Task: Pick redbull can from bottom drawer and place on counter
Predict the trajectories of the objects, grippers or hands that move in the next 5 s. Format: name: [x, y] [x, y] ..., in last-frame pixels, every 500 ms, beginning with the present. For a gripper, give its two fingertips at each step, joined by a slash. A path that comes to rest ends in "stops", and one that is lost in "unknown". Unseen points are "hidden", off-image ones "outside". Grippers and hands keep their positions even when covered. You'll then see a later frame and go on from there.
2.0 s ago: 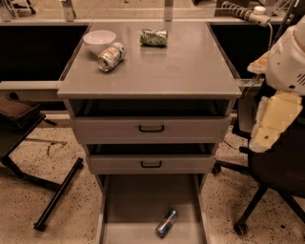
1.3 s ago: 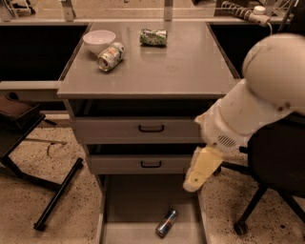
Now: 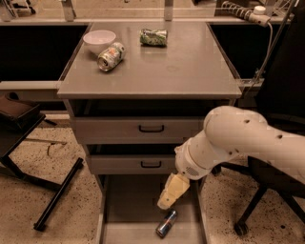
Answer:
robot gripper: [175, 150]/[162, 206] [172, 158]/[161, 211] [169, 162]/[160, 213] [165, 163]/[161, 213] [159, 164]/[167, 212] [165, 166]/[177, 211] [162, 174]/[174, 218] [157, 185]/[169, 229] [155, 191]/[167, 234] [155, 195]/[167, 237] [158, 198]/[171, 239]

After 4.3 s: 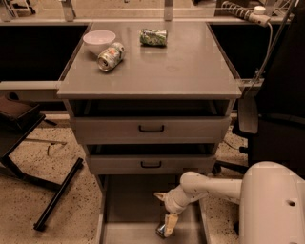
blue and silver Red Bull can: [167, 223] [167, 223] [167, 223] [167, 223] [167, 223] [167, 223] [167, 223] [167, 223] [168, 223] [169, 219] [172, 210]
robot gripper: [154, 194]/[166, 236] [157, 197]/[170, 238] [160, 200]/[173, 240] [161, 202]/[174, 241] [161, 202]/[173, 240] [160, 201]/[173, 239] [159, 201]/[173, 237] [159, 208]/[167, 233] [161, 214]/[166, 229] [164, 212]/[167, 225] [168, 202]/[170, 215]

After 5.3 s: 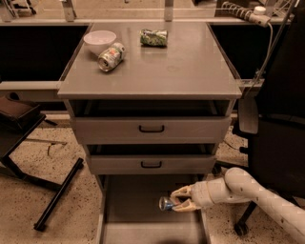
blue and silver Red Bull can: [174, 203] [176, 199] [178, 191] [178, 175] [164, 137] [162, 132] [165, 120] [174, 105] [183, 91] [163, 69] [147, 43]
robot gripper: [171, 195]/[173, 209] [171, 191]/[174, 205] [173, 182]/[176, 198] [171, 165]/[176, 184] [156, 126]/[162, 147] [154, 120]/[159, 141] [156, 109]/[162, 128] [164, 94]/[172, 112] [171, 81]/[180, 96] [152, 57]/[160, 73] [136, 32]/[144, 48]

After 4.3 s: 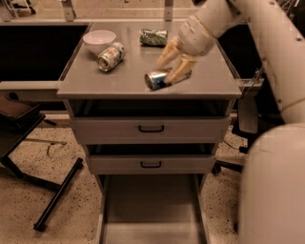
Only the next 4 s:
blue and silver Red Bull can: [168, 78] [152, 52] [152, 41] [159, 39] [153, 48] [143, 61] [139, 70] [137, 69] [136, 66]
robot gripper: [157, 65]/[165, 81] [142, 40]/[149, 56] [142, 30]/[148, 46] [150, 28]/[155, 44] [145, 37]/[149, 53] [136, 51]/[140, 65] [131, 59]/[136, 72] [129, 58]/[134, 71] [128, 57]/[133, 70]

